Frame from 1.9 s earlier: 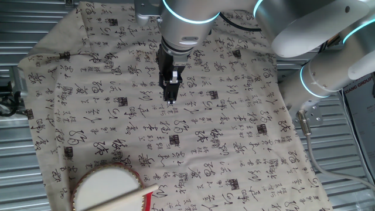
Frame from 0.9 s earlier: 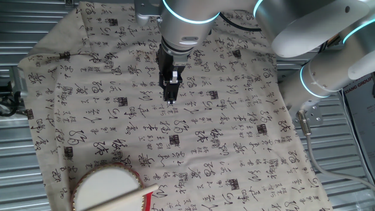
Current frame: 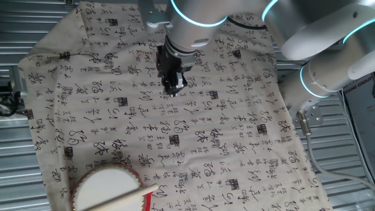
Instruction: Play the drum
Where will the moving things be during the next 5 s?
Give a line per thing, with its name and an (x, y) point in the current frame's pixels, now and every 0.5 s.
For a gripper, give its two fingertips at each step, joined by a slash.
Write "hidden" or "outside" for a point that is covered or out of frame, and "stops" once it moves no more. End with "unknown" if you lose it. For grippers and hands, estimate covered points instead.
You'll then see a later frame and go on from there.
black robot gripper: (172, 96)/(164, 76) (173, 92)/(164, 74) (174, 90)/(164, 73) (174, 90)/(164, 73) (174, 90)/(164, 73) (174, 99)/(163, 81) (170, 119)/(160, 100) (160, 135)/(150, 116) (151, 149)/(141, 130) (143, 162)/(134, 142) (138, 170)/(129, 150)

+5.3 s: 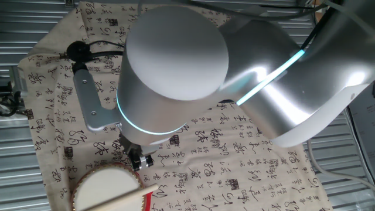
black robot gripper: (137, 170)/(128, 150) (139, 169)/(128, 150) (142, 167)/(129, 150) (143, 166)/(129, 150) (143, 167)/(129, 151) (144, 171)/(129, 155) (146, 190)/(134, 171) (147, 198)/(135, 179) (151, 201)/(141, 182) (156, 204)/(146, 185) (154, 207)/(144, 187)

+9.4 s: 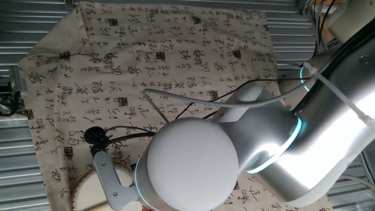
black robot gripper: (152, 200)/(144, 181) (152, 200)/(144, 181) (152, 199)/(145, 182) (151, 196)/(146, 184) (150, 194)/(147, 187) (150, 194)/(147, 188) (150, 194)/(147, 188) (149, 195)/(147, 189) (151, 195)/(148, 189) (155, 193)/(153, 188) (159, 191)/(156, 185)

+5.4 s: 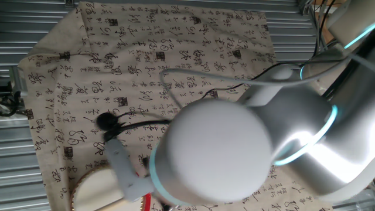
wooden drumstick: (128, 199) (134, 195) (139, 191) (139, 191) (137, 192) stops
black robot gripper: (162, 189)/(159, 183) (169, 183)/(167, 177) (176, 179)/(173, 173) (175, 179)/(172, 173) (172, 181)/(169, 175) (172, 180)/(170, 174) (171, 181)/(169, 175) stops

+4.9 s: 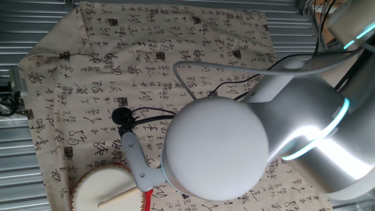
wooden drumstick: (137, 190) (133, 188) (137, 189) (135, 191) (133, 192) (131, 193) (126, 194) (122, 195) (121, 195) stops
black robot gripper: (170, 179)/(168, 173) (165, 178)/(163, 172) (171, 178)/(168, 172) (170, 178)/(167, 172) (169, 179)/(166, 173) (167, 179)/(165, 173) (161, 181)/(158, 175) (156, 182)/(153, 177) (154, 183)/(151, 177) (151, 184)/(149, 178) (150, 186)/(147, 178)

